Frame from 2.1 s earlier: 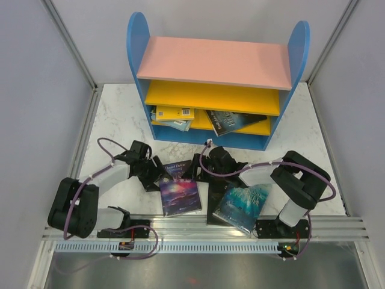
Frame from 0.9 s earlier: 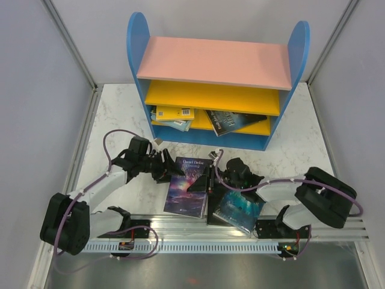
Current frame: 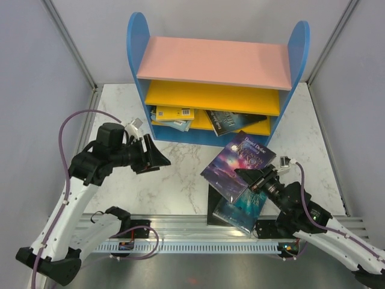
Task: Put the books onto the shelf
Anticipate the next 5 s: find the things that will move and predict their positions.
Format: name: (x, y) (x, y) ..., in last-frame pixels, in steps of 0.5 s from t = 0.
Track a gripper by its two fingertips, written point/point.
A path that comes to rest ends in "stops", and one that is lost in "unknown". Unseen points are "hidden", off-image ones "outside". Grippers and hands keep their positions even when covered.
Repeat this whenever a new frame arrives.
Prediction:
purple galaxy-cover book: (238, 166) (249, 148) (247, 133) (241, 125) (241, 121) (240, 121) (238, 123) (238, 120) (238, 116) stops
robot's left gripper: (160, 167)/(170, 162) (153, 185)/(164, 181) (154, 184)/(165, 179) (153, 185)/(164, 181) (152, 185)/(163, 180) (152, 184)/(163, 180) (153, 184)/(163, 179) (153, 184)/(163, 179) (152, 185)/(162, 181) (151, 187)/(161, 183) (149, 189)/(159, 185)
robot's right gripper: (234, 170)/(235, 172) (243, 150)/(244, 152) (242, 132)/(242, 135) (235, 122)/(235, 125) (237, 119)/(237, 122) (234, 111)/(233, 127) (232, 129)/(235, 137) (235, 126)/(235, 128) (238, 123)/(238, 125) (238, 121)/(239, 123) (237, 114)/(239, 132)

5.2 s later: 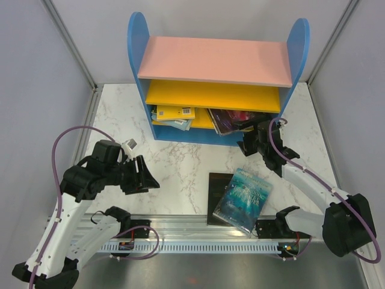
teal ocean-cover book: (242, 200) (242, 200) (242, 200) (235, 199) (228, 197) (224, 195) (226, 191) (227, 186) (221, 188) (212, 193) (216, 189)
robot's left gripper: (149, 189)/(159, 185) (152, 188)/(163, 184) (176, 191)/(190, 189) (191, 194)/(205, 192) (192, 197)/(206, 195) (194, 199)/(207, 197) (200, 206)/(214, 205) (202, 207)/(215, 206) (199, 212)/(213, 210) (194, 216)/(208, 215) (186, 194)/(198, 193)
robot's right gripper: (235, 123)/(239, 141) (242, 135)/(253, 151) (253, 184)/(267, 201) (250, 193)/(266, 208) (235, 194)/(248, 209) (225, 195)/(238, 209) (235, 186)/(244, 201) (239, 182)/(241, 185) (231, 180)/(233, 183) (217, 188)/(219, 191) (219, 194)/(221, 196)

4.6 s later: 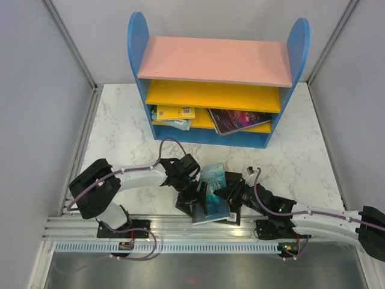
teal ocean-cover book: (209, 194) (219, 185) (236, 160) (245, 150) (243, 146) (243, 135) (242, 124) (240, 118) stops
robot's left gripper: (193, 215)/(207, 213) (178, 187)/(191, 185) (167, 186)/(180, 185) (166, 187)/(180, 186) (164, 189)/(177, 189) (159, 194)/(172, 194) (154, 197)/(168, 197) (151, 198)/(165, 198) stops
robot's right gripper: (214, 193)/(216, 195) (225, 187)/(227, 189) (242, 160)/(244, 162) (250, 152)/(251, 155) (249, 149)/(249, 152) (252, 134)/(252, 137) (242, 126)/(242, 130) (245, 117)/(244, 121) (244, 116)/(243, 120) (246, 111)/(244, 120) (240, 110)/(241, 123)

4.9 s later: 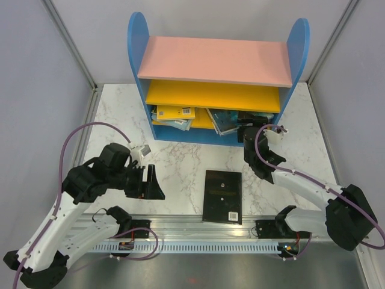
black book with barcode: (223, 197) (223, 197) (221, 197) (220, 196) (219, 196) (222, 193) (224, 192) (233, 177) (248, 153) (250, 144) (251, 136)
robot's left gripper: (151, 195)/(165, 196) (151, 195)/(164, 196) (159, 196)/(172, 196) (173, 208)/(186, 205) (188, 207)/(199, 201) (203, 200)/(211, 195) (199, 201)/(208, 195) (179, 188)/(191, 184) (169, 191)/(182, 189) (166, 192)/(179, 190) (165, 193)/(177, 192)
robot's right gripper: (241, 109)/(241, 122) (242, 114)/(243, 130) (251, 132)/(255, 146) (237, 181)/(250, 195) (226, 186)/(236, 199) (221, 190)/(230, 201) (224, 196)/(225, 198) (233, 180)/(234, 182) (245, 156)/(246, 158) (246, 151)/(246, 154) (250, 145)/(249, 147)

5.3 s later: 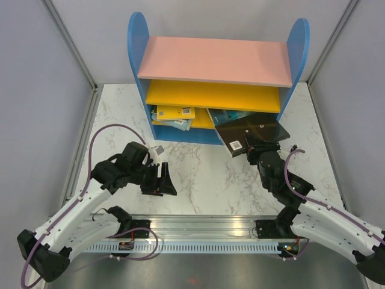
black book with barcode: (251, 131) (245, 123) (242, 121) (243, 119) (244, 118) stops
robot's left gripper: (164, 194)/(176, 193) (164, 191)/(176, 191) (163, 190)/(175, 189) (162, 189)/(175, 189) (161, 189)/(174, 189) (161, 188)/(173, 187) (160, 180)/(174, 179) (147, 168)/(168, 166) (124, 158)/(144, 155) (121, 158)/(142, 156) (120, 150)/(139, 147)
robot's right gripper: (247, 135)/(246, 137) (241, 115)/(241, 123) (237, 111)/(239, 129) (236, 130)/(237, 138) (237, 131)/(237, 132) (243, 127)/(244, 129) (246, 140)/(251, 150) (218, 165)/(231, 170) (185, 203)/(203, 190) (186, 211)/(206, 193) (200, 193)/(222, 179)

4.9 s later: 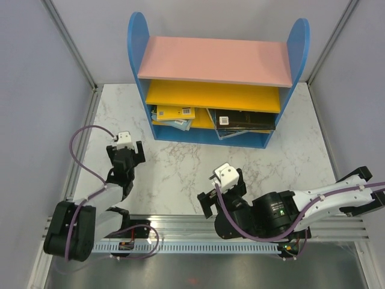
robot's left gripper: (119, 151)/(138, 148) (117, 138)/(134, 134) (127, 139)/(145, 139) stops
robot's right gripper: (199, 193)/(221, 179) (200, 189)/(223, 178) (202, 187)/(224, 179) (212, 174)/(235, 170) (248, 145)/(270, 148) (275, 143)/(294, 149) (272, 141)/(290, 146) (269, 140)/(289, 143) stops

